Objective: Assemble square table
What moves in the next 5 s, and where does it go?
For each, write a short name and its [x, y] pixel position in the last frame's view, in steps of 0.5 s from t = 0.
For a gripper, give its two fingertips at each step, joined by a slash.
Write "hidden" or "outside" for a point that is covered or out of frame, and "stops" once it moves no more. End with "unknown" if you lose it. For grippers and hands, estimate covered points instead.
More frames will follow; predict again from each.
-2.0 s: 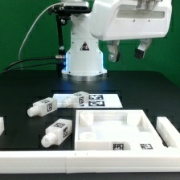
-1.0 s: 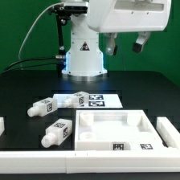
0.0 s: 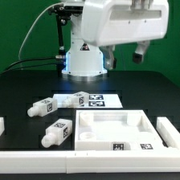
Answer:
white table leg: [150, 152] [150, 152] [150, 152] [150, 152] [150, 152] [150, 152] [150, 152] [150, 152] [150, 152] [151, 152] [149, 136]
gripper: [113, 67]/[134, 62] [118, 80]/[144, 74] [126, 90]/[155, 86] [131, 103]/[161, 99] [126, 126]/[160, 122] [124, 128]/[158, 124] [125, 141]/[161, 136] [126, 149]/[161, 144] [130, 150]/[165, 145] [130, 152]/[165, 147] [131, 151]/[163, 147]

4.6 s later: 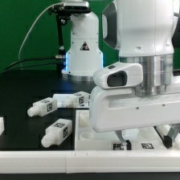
white table leg: [151, 152] [148, 132] [146, 113] [148, 103] [140, 87] [133, 87] [134, 89] [128, 98] [127, 100] [126, 102] [124, 104]
gripper: [130, 152]/[165, 147] [131, 151]/[163, 147] [125, 113]/[157, 109] [130, 104]/[161, 100] [124, 84]/[151, 82] [118, 85]/[143, 82] [119, 87]/[143, 85] [117, 97]/[137, 94] [114, 100]/[134, 97] [114, 104]/[134, 101] [105, 95]/[126, 92]

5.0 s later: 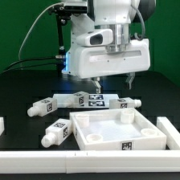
white square tabletop: [116, 131] [116, 131] [116, 131] [116, 131] [116, 131] [116, 131] [117, 130] [119, 129] [125, 132] [129, 135] [129, 135]
white table leg: [57, 132] [57, 132] [57, 132] [57, 132] [57, 132] [57, 132] [57, 132] [42, 136] [27, 139] stops
gripper: [105, 95]/[126, 92] [107, 91]/[130, 87] [97, 96]/[122, 90] [95, 99]/[121, 91] [90, 121]/[116, 111] [72, 128]/[100, 118] [76, 142]/[101, 133] [83, 138]/[86, 137] [84, 141]/[87, 141] [88, 144]/[90, 144] [83, 143]/[93, 143]

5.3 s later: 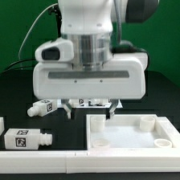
white table leg: [105, 98] [105, 98] [105, 98] [105, 98] [105, 98] [105, 98] [105, 98] [105, 98] [105, 98] [108, 99] [116, 98]
gripper: [77, 119]/[103, 119] [77, 112]/[111, 112] [85, 96]/[117, 98] [85, 94]/[114, 97] [85, 92]/[112, 96] [92, 88]/[112, 91] [97, 88]/[114, 92] [99, 89]/[116, 94] [98, 95]/[112, 101] [102, 97]/[109, 100] [109, 96]/[114, 100]

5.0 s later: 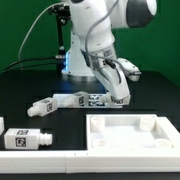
white table leg: [116, 98] [119, 100] [130, 101] [137, 103] [140, 103] stops
gripper: [109, 96]/[114, 100] [118, 96]/[117, 101] [128, 96]/[122, 101] [139, 97]/[133, 103] [139, 91]/[130, 104] [145, 78]/[146, 92] [142, 80]/[156, 90] [142, 84]/[164, 89] [145, 89]/[170, 85] [146, 93]/[168, 86] [151, 100]/[165, 90]

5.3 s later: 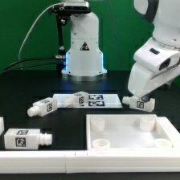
white table leg: [140, 103] [140, 103] [140, 103] [140, 103] [140, 103] [139, 102] [141, 92] [146, 86] [150, 85] [150, 87] [147, 86]
gripper: [149, 100]/[164, 90] [151, 99]/[166, 91] [147, 98]/[163, 91] [150, 102]/[165, 95] [139, 106]/[153, 97] [143, 104]/[149, 100] [143, 93]/[151, 90] [145, 90]/[153, 87] [151, 78]/[158, 75] [150, 75]/[158, 71] [135, 76]/[144, 74]

